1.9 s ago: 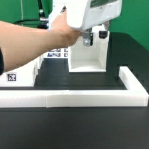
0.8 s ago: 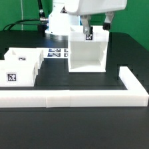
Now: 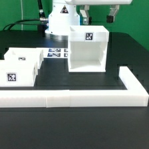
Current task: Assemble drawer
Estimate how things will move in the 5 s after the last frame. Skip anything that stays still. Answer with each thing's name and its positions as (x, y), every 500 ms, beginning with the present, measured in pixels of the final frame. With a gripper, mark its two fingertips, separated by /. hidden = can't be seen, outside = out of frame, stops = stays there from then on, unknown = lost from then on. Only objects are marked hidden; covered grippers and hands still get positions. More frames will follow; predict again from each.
white drawer housing: (88, 48) (88, 48) (88, 48) (88, 48) (89, 48) (89, 49) (89, 49) (90, 59) (93, 66) (93, 65) (91, 62)
gripper: (90, 24)/(108, 23) (90, 25)/(111, 25) (90, 26)/(111, 26) (96, 32)/(116, 31) (97, 34)/(112, 34) (104, 34)/(105, 34) (104, 34)/(105, 34) (105, 41)/(107, 41) (110, 47)/(112, 47) (111, 47)/(112, 47) (115, 47)/(117, 47)

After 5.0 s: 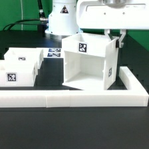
white drawer housing: (91, 62) (92, 60) (97, 59) (105, 61) (111, 65) (112, 68) stops
gripper: (115, 47)/(117, 47) (116, 46)/(118, 46) (113, 48)/(114, 48) (121, 52)/(121, 53) (132, 57)/(132, 58) (134, 60)/(135, 60) (130, 57)/(140, 63) (127, 52)/(142, 59) (118, 40)/(137, 45) (102, 34)/(131, 34) (94, 34)/(122, 30)

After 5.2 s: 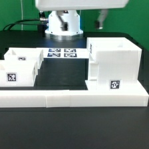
white drawer with knob: (15, 73) (15, 73) (15, 73) (15, 73) (15, 73) (15, 73) (15, 73) (17, 73) (20, 73) (26, 71) (35, 71)
gripper: (77, 31)/(105, 29) (52, 33)/(79, 31) (37, 39)/(63, 38) (25, 60)/(49, 58) (23, 70)/(47, 68) (24, 73)/(48, 71) (25, 75)/(49, 73) (35, 74)/(39, 74) (36, 74)/(38, 74) (44, 70)/(45, 70) (49, 69)/(50, 69)

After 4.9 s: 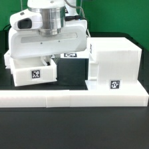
white drawer with knob: (33, 70) (42, 73) (51, 76) (58, 77) (61, 78) (65, 78) (69, 79) (69, 80) (70, 81) (72, 82) (75, 82)
gripper: (49, 69)/(50, 69) (52, 72)/(53, 72) (54, 72)/(55, 72) (54, 72)/(54, 71) (55, 73)/(56, 72) (57, 73)/(57, 73) (60, 74)/(60, 74) (60, 75)/(60, 75) (62, 77)/(62, 76) (63, 78)/(63, 77) (66, 79)/(66, 78)

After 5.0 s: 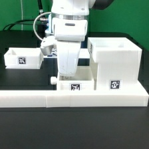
white drawer with knob: (75, 82) (76, 82) (77, 82) (78, 82) (78, 82) (79, 82) (82, 82) (81, 82) (80, 82) stops
gripper: (66, 79)/(66, 78) (69, 78)/(69, 78) (69, 78)/(69, 78) (69, 78)/(69, 78) (68, 78)/(68, 77) (68, 78)/(68, 77) (72, 78)/(72, 78) (71, 78)/(71, 78) (71, 78)/(71, 78) (68, 76)/(69, 68) (60, 62)/(61, 52)

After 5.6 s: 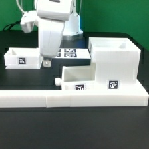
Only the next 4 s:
white drawer with knob: (80, 82) (80, 82) (80, 82) (85, 81) stops
gripper: (46, 64)/(47, 53) (45, 73)/(44, 61) (41, 76)/(41, 63) (55, 80)/(54, 66) (56, 80)/(58, 66) (56, 81)/(55, 66) (56, 78)/(60, 62) (53, 77)/(54, 61) (57, 77)/(57, 60)

